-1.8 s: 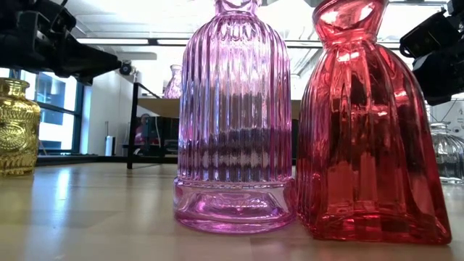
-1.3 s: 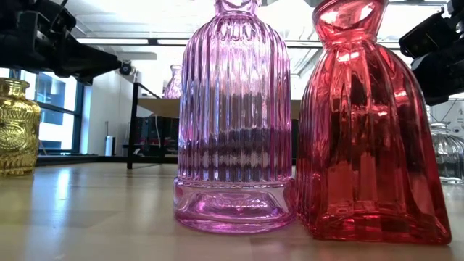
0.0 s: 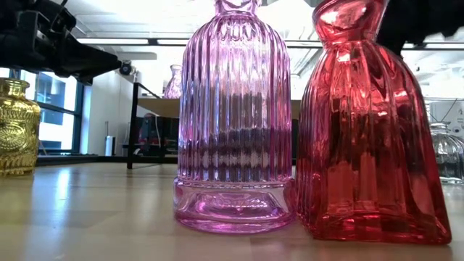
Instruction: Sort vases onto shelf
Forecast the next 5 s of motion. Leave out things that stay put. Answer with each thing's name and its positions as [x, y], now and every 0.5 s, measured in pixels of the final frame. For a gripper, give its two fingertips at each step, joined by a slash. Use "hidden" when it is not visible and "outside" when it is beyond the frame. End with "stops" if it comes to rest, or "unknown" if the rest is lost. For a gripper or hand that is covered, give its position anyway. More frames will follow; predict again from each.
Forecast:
clear glass vase: [443, 154] [443, 154] [443, 154] [443, 154] [444, 154] [442, 153] [437, 153] [434, 152] hidden hidden [299, 69]
robot's right gripper: [344, 32]/[342, 42] [399, 33]/[403, 41] [449, 81]/[460, 86] [440, 114]/[451, 118] [436, 123]/[448, 127] [424, 131]/[435, 134] [424, 133]/[425, 133] [415, 117]/[415, 117] [371, 69]/[371, 70] [330, 28]/[330, 28] [305, 44]/[305, 44]

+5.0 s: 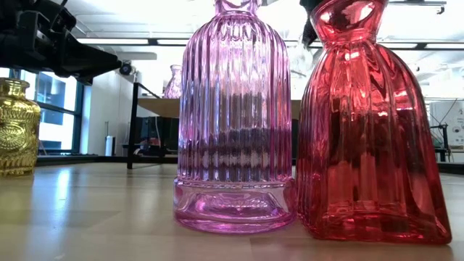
clear glass vase: [299, 69] [300, 77] [300, 85] [300, 88] [301, 89] [301, 90] stops
robot's right gripper: [305, 44]/[305, 44] [299, 61]/[299, 61] [303, 70]/[303, 70] [303, 70]/[303, 70] [302, 71]/[302, 71] [304, 71]/[305, 72] [300, 76]/[301, 77] [300, 77]/[302, 77] [300, 76]/[305, 78] [300, 70]/[305, 72] [300, 53]/[305, 56]

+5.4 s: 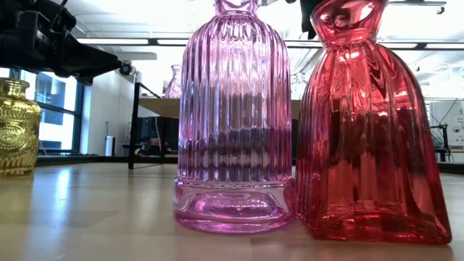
red glass vase: [368, 129] [368, 129] [368, 129] [368, 129] [368, 129] [368, 129] [368, 129] [372, 129] [371, 129] [363, 128] [367, 107]
robot's right gripper: [306, 32]/[310, 37] [313, 34]/[318, 41] [327, 51]/[334, 66] [327, 38]/[334, 64] [326, 15]/[331, 49] [336, 9]/[341, 48] [338, 23]/[345, 60] [346, 33]/[353, 71] [348, 55]/[354, 81] [342, 72]/[342, 74] [350, 67]/[350, 67]

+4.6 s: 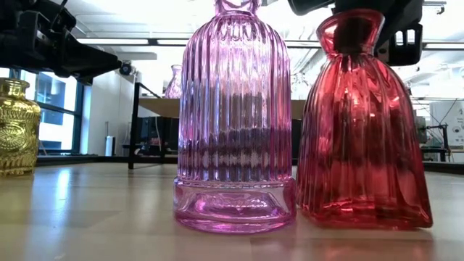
red glass vase: [361, 128] [368, 102] [311, 50] [282, 39] hidden hidden hidden hidden hidden hidden hidden
robot's right gripper: [344, 72]/[344, 73] [345, 56]/[345, 57] [301, 17]/[301, 17] [275, 22]/[275, 22] [272, 45]/[272, 45] [270, 53]/[270, 53] [269, 62]/[269, 62] [270, 62]/[270, 62] [268, 62]/[269, 64] [264, 62]/[265, 63] [263, 62]/[264, 64]

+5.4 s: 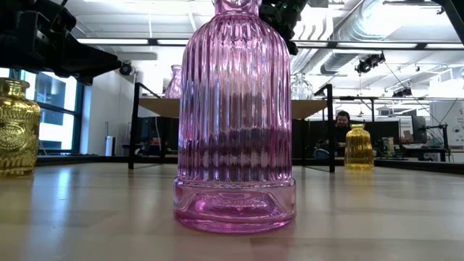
robot's right gripper: [262, 62]/[264, 64] [263, 63]/[264, 64] [264, 61]/[266, 64] [267, 52]/[269, 55] [276, 38]/[279, 43] [277, 27]/[279, 30] [270, 35]/[273, 39] [260, 35]/[262, 40] [254, 39]/[256, 45] [269, 17]/[269, 23] outside

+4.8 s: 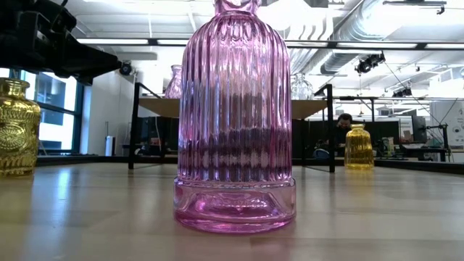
robot's left gripper: [123, 64]/[119, 61] [123, 64]/[119, 61] [123, 64]/[119, 61] [123, 64]/[119, 61] [123, 64]/[119, 61] [123, 52]/[120, 47] [124, 19]/[122, 12] [164, 15]/[163, 9] [194, 13]/[193, 4] [212, 18]/[210, 9] [219, 9]/outside
robot's right gripper: outside outside [365, 51]/[360, 58] [375, 80]/[369, 84] [374, 82]/[369, 86] [375, 82]/[369, 86] [375, 83]/[369, 86] [375, 84]/[370, 88] [375, 84]/[370, 88] [375, 85]/[370, 89] [376, 89]/[370, 92]

